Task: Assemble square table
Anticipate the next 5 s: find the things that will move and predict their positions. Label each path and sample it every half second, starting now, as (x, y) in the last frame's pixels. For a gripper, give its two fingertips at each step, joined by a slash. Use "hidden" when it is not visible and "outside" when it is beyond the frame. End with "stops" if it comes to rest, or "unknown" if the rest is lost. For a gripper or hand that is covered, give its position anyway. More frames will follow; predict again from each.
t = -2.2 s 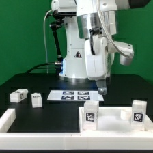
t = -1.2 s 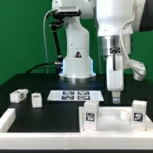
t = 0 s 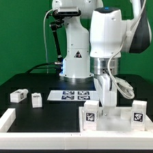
white square tabletop with attached legs: (115, 119) (115, 119) (114, 118) (113, 118) (109, 117) (103, 115) (98, 114) (100, 114) (105, 112) (97, 111) (92, 112)
gripper: (101, 106)/(105, 114) (107, 111)/(110, 117) (108, 113)/(108, 114) (108, 113)/(108, 114) (96, 110)/(96, 111) (84, 111)/(85, 111) (73, 111)/(74, 112) (71, 111)/(73, 112) (72, 112)/(74, 112) (70, 115)/(72, 115) (73, 115)/(75, 115)

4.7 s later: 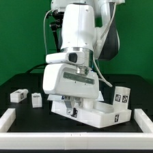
white square tabletop with attached legs: (93, 111) (91, 112) (94, 113) (108, 116) (113, 118) (107, 117) stops
gripper: (72, 115)/(73, 115) (84, 120)/(84, 120) (88, 121)/(88, 121) (108, 128)/(107, 127) (113, 129)/(113, 128) (115, 129)/(110, 128) (115, 122)/(109, 121) (106, 105)/(102, 107) (89, 92)/(88, 96) (70, 78)/(78, 84) (45, 72)/(64, 79)

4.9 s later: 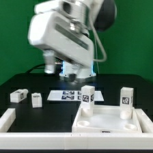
white table leg: (37, 100) (37, 100) (37, 100) (37, 100) (37, 100) (37, 100) (38, 100) (40, 100) (40, 93) (41, 85) (44, 82)
gripper: (57, 75)/(73, 82) (32, 73)/(56, 78) (36, 83)/(60, 84) (38, 90)/(60, 88) (30, 92)/(51, 90) (28, 93)/(49, 91) (29, 99)/(48, 97) (31, 99)/(46, 98) (35, 99)/(43, 98) (34, 89)/(43, 87) (34, 83)/(44, 82)

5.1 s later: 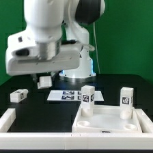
white table leg: (45, 82) (64, 75) (83, 78) (102, 83) (120, 94) (136, 103) (132, 107) (133, 112) (133, 113) stops
gripper: (37, 82)/(47, 81) (59, 73)/(69, 72) (60, 77)/(71, 77) (112, 82)/(124, 81) (108, 82)/(121, 82) (129, 99)/(141, 98) (125, 102)/(137, 102) (127, 108)/(139, 107) (126, 110)/(138, 109) (119, 110)/(145, 109) (118, 109)/(144, 108)

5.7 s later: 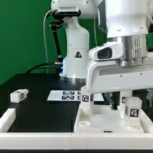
white square tabletop with attached legs: (108, 117) (108, 117) (110, 118) (114, 119) stops
white table leg: (133, 113) (131, 113) (133, 113) (139, 114) stops
gripper: (117, 109)/(144, 107) (124, 109)/(138, 108) (126, 109)/(139, 109) (131, 108)/(138, 111) (136, 107)/(145, 111) (131, 107)/outside (131, 109)/outside (137, 108)/(148, 111) (142, 108)/(146, 112) (134, 108)/(150, 114) (126, 111)/outside

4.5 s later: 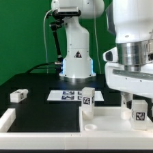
gripper: (134, 108)/(150, 114) (126, 111)/outside (128, 112)/(151, 113) (134, 111)/(145, 113) (137, 111)/(141, 115) (129, 113)/(150, 116) (125, 113)/outside (128, 114)/(152, 114) (134, 113)/(145, 114) (138, 112)/(142, 116) (140, 113)/(141, 117)

